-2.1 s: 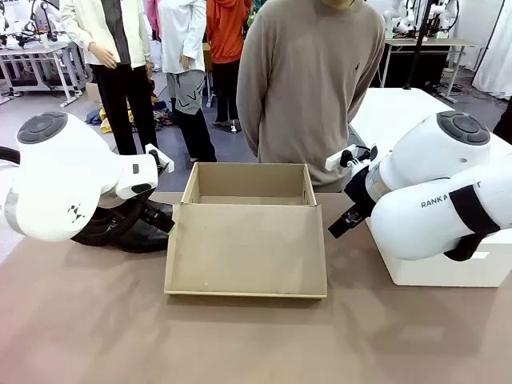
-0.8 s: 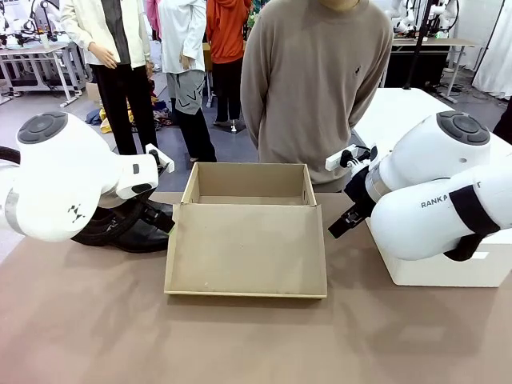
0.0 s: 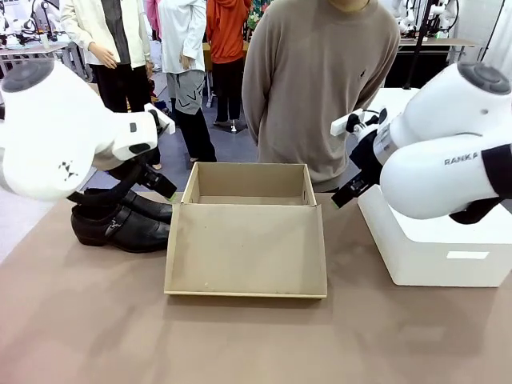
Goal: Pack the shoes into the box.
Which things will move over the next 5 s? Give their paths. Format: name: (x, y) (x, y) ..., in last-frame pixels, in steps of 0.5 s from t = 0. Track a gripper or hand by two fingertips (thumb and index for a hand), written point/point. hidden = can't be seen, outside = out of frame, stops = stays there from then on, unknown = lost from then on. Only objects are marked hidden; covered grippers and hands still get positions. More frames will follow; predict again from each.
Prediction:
white tissue paper sheet: (432, 198) (432, 198) (432, 198) (432, 198) (432, 198) (432, 198) (432, 198) (432, 198) (432, 198) (434, 194) (435, 164)
hand on the left: outside outside outside outside outside outside outside outside (304, 167)/(300, 176) (314, 159)/(312, 168) (338, 126)/(344, 141)
hand on the right: outside outside outside outside outside outside outside (355, 178)/(362, 184) (428, 163)/(446, 170) (444, 191)/(462, 187) (446, 122)/(458, 120)
robot's left gripper: (172, 196)/(145, 180) (167, 176)/(140, 157) (166, 163)/(149, 140) (161, 153)/(153, 128) (165, 157)/(158, 135) (165, 158)/(157, 137) (164, 159)/(157, 137) (164, 159)/(157, 137) (163, 159)/(155, 137) (139, 151)/(139, 125) (118, 150)/(129, 126)
robot's right gripper: (363, 186)/(336, 204) (365, 168)/(339, 187) (369, 158)/(350, 177) (369, 157)/(356, 176) (362, 156)/(353, 174) (362, 141)/(353, 159) stops

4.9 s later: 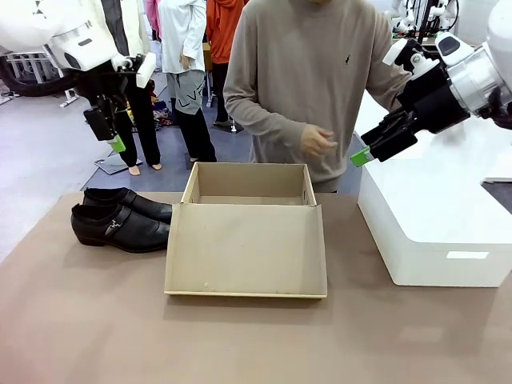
white tissue paper sheet: (441, 174) (410, 122) (366, 133) (288, 141) (260, 165) (258, 187) (261, 198) (254, 197) (252, 214) (250, 227) (251, 228)
hand on the left: (333, 134)/(337, 145) (358, 97)/(371, 128) (318, 94)/(328, 110) (239, 123)/(242, 134) (229, 103)/(232, 110) (234, 112)/(237, 125) (238, 121)/(240, 138) (222, 193)/(201, 201) (193, 200)/(183, 194) (205, 189)/(192, 195) (233, 156)/(223, 164)
hand on the right: (446, 122)/(458, 120) outside outside (305, 142)/(301, 153) (285, 169)/(279, 183) (289, 172)/(297, 191) (290, 202)/(314, 214) (306, 183)/(309, 186) (310, 196)/(314, 200) (257, 166)/(256, 176) (248, 196)/(248, 208)
robot's left gripper: (120, 149)/(130, 125) (114, 155)/(126, 132) (118, 154)/(130, 131) (117, 154)/(129, 132) (108, 161)/(120, 141) (101, 170)/(114, 152) (98, 176)/(110, 159) (99, 177)/(112, 160) (100, 178)/(111, 161) (104, 180)/(114, 163) (111, 182)/(120, 166)

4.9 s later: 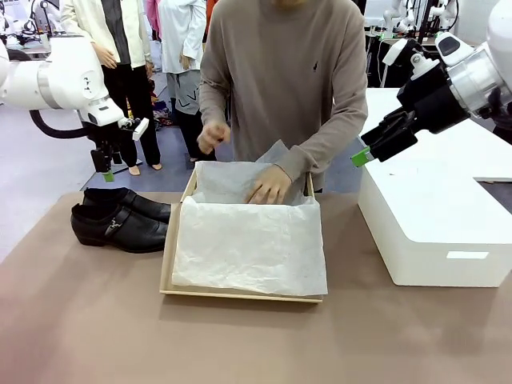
black leather shoe: (129, 207) (129, 207) (129, 207) (129, 207) (129, 207) (129, 207) (129, 207) (129, 207) (126, 208) (119, 194) (112, 171)
hand on the left: (227, 141)/(218, 144) (255, 215)/(246, 244) (260, 209)/(246, 244) (254, 201)/(240, 233) (223, 190)/(212, 198) (240, 182)/(219, 195) (257, 152)/(249, 159) (261, 158)/(254, 162) (238, 170)/(232, 179) outside outside
hand on the right: (249, 194)/(247, 207) (245, 202)/(251, 213) (261, 199)/(267, 209) (268, 185)/(274, 196) (271, 176)/(275, 184) (279, 173)/(287, 182) (331, 149)/(336, 159) (344, 185)/(350, 190) (334, 184)/(336, 188) outside outside
robot's left gripper: (110, 180)/(120, 164) (110, 188)/(120, 173) (109, 190)/(119, 176) (109, 193)/(120, 180) (108, 197)/(118, 184) (107, 203)/(118, 190) (112, 207)/(122, 196) (116, 206)/(120, 201) (116, 203)/(116, 203) (109, 191)/(110, 191) (98, 164)/(98, 163)

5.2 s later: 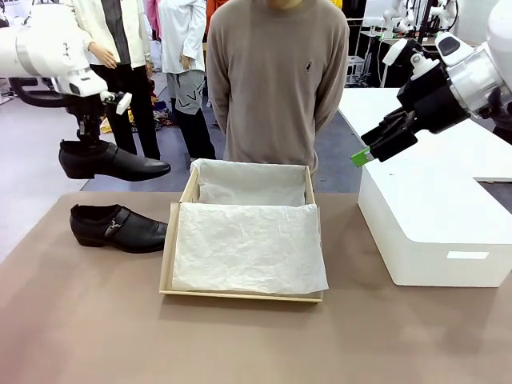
black leather shoe: (110, 162) (134, 142) (155, 143) (170, 144) (184, 145) (204, 149) (227, 157) (237, 163) (238, 166) (244, 174) (246, 181)
robot's left gripper: (98, 154)/(98, 153) (120, 136)/(120, 135) (141, 136)/(141, 136) (140, 138)/(141, 137) (160, 136)/(161, 136) (192, 142)/(192, 142) (213, 149)/(213, 149) (221, 156)/(221, 156) (222, 159)/(222, 159) (229, 167)/(229, 167) (231, 172)/(232, 171)

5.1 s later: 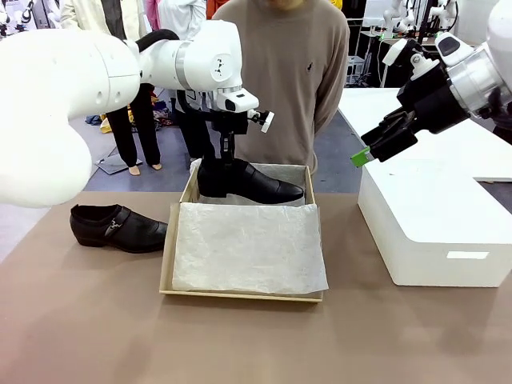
black leather shoe: (246, 182) (247, 186) (247, 192) (246, 195) (245, 198) (244, 200) stops
hand on the left: outside outside outside outside outside outside outside outside outside (245, 161)/(237, 170) (222, 187)/(216, 195)
hand on the right: outside outside outside outside outside outside outside outside outside (297, 172)/(300, 187) (265, 187)/(266, 200)
robot's left gripper: (232, 174)/(232, 173) (234, 178)/(234, 177) (232, 183)/(232, 182) (231, 187)/(231, 186) (231, 185)/(230, 178) (224, 166)/(222, 153) (222, 166)/(220, 153) (223, 166)/(221, 153) (220, 160)/(219, 146) (181, 147)/(188, 131) (136, 158)/(149, 139)

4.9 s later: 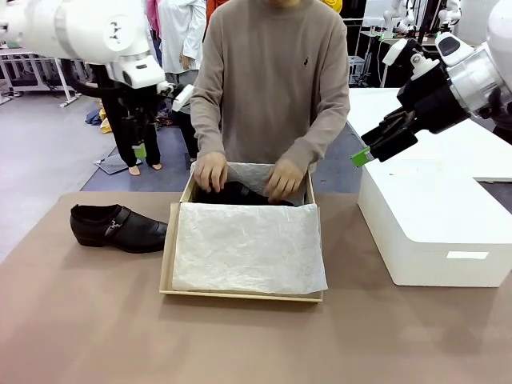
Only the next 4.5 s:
black leather shoe: (243, 202) (244, 196) (246, 189) (247, 192) stops
hand on the left: (223, 185)/(217, 191) (222, 185)/(213, 200) (224, 174)/(213, 190) (223, 172)/(215, 182) (219, 163)/(212, 172) (215, 154)/(208, 162) (214, 180)/(217, 186) (241, 184)/(235, 203) (239, 173)/(232, 197) (238, 186)/(218, 206)
hand on the right: (265, 182)/(266, 195) (267, 199)/(272, 209) (268, 200)/(277, 207) (271, 193)/(279, 199) (282, 173)/(287, 180) (293, 154)/(296, 161) (293, 173)/(289, 173) (260, 178)/(268, 197) (266, 190)/(266, 204) (258, 174)/(268, 204)
robot's left gripper: (143, 155)/(155, 136) (126, 167)/(139, 147) (129, 166)/(142, 146) (129, 166)/(142, 147) (108, 171)/(123, 153) (87, 181)/(102, 163) (87, 197)/(101, 179) (88, 198)/(102, 180) (89, 201)/(103, 184) (91, 209)/(103, 193)

